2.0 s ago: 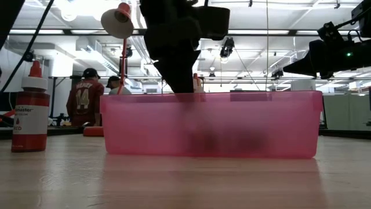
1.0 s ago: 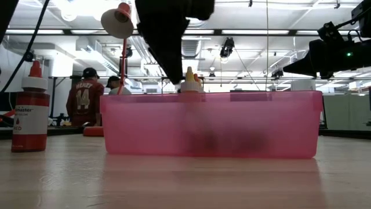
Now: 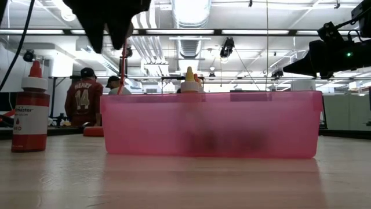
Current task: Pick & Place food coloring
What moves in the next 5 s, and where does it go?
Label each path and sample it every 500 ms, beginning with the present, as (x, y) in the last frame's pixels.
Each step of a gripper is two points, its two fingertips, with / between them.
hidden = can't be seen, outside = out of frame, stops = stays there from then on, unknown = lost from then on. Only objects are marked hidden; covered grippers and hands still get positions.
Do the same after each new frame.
red food coloring bottle: (31, 110) (31, 110) (31, 110) (31, 110) (45, 96) (85, 69) (133, 47) (150, 70) (163, 92) (172, 115) (172, 115)
robot's left gripper: (104, 54)/(122, 51) (62, 61)/(80, 61) (29, 83)/(48, 83) (33, 111)/(49, 111) (42, 107)/(50, 107) (88, 70)/(94, 66) (135, 52)/(139, 46) (153, 73)/(154, 70) (168, 90)/(167, 89) (175, 107)/(174, 108) (175, 108)/(174, 109)

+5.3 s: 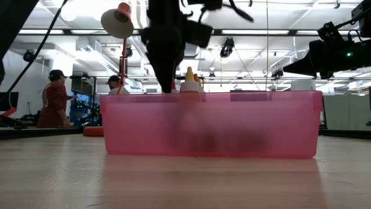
robot's left gripper: (172, 94)/(171, 95) (141, 64)/(145, 59) (114, 36)/(127, 28) (51, 21)/(67, 12) outside outside outside outside outside outside (75, 18)/(78, 6)

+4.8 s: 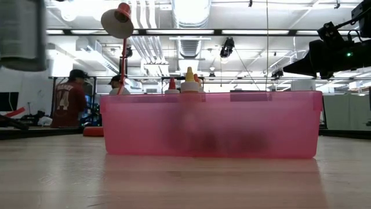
green food coloring bottle: (21, 17) (64, 30) (107, 42) (143, 57) (150, 82) (157, 106) (162, 112) (166, 114) stops
robot's left gripper: (42, 15)/(42, 1) (107, 33)/(112, 24) (141, 49)/(146, 42) (149, 52)/(148, 46) (161, 69)/(158, 66) (169, 89)/(166, 88) (168, 104)/(165, 104) (174, 93)/(169, 92) (178, 36)/(175, 27) (149, 26)/(146, 17) (113, 72)/(111, 69)

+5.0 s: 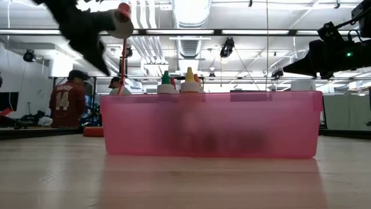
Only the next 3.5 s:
robot's left gripper: (113, 72)/(111, 69) (99, 95)/(101, 93) (98, 112)/(101, 110) (99, 109)/(102, 104) (102, 87)/(103, 78) (100, 76)/(100, 65) (100, 70)/(99, 59) (100, 72)/(100, 62)

